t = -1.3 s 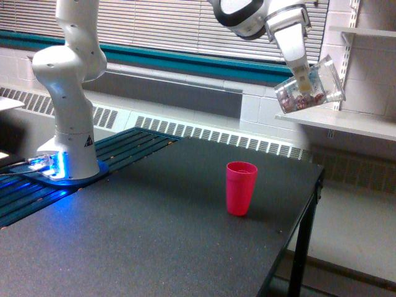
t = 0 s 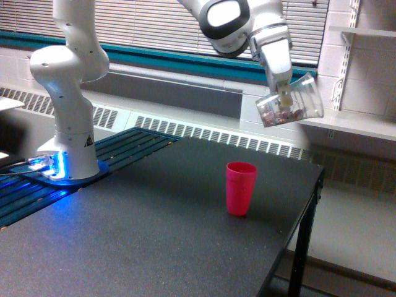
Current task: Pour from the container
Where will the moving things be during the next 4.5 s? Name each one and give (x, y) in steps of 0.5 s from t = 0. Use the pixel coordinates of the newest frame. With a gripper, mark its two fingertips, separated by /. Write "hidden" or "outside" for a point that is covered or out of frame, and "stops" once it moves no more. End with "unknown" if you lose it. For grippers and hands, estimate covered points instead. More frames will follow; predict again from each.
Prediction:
clear plastic container: (291, 102) (270, 119) (251, 134) (238, 141) (227, 146) (223, 149) stops
small red and white pieces: (282, 116) (260, 132) (241, 147) (228, 153) (217, 157) (214, 159) (215, 160) (223, 161) (230, 162) hidden
gripper: (287, 109)/(287, 109) (268, 121)/(267, 122) (248, 139)/(247, 140) (235, 146)/(234, 147) (225, 150)/(224, 150) (221, 153)/(220, 153) (219, 155)/(218, 155) (222, 152)/(220, 152) stops

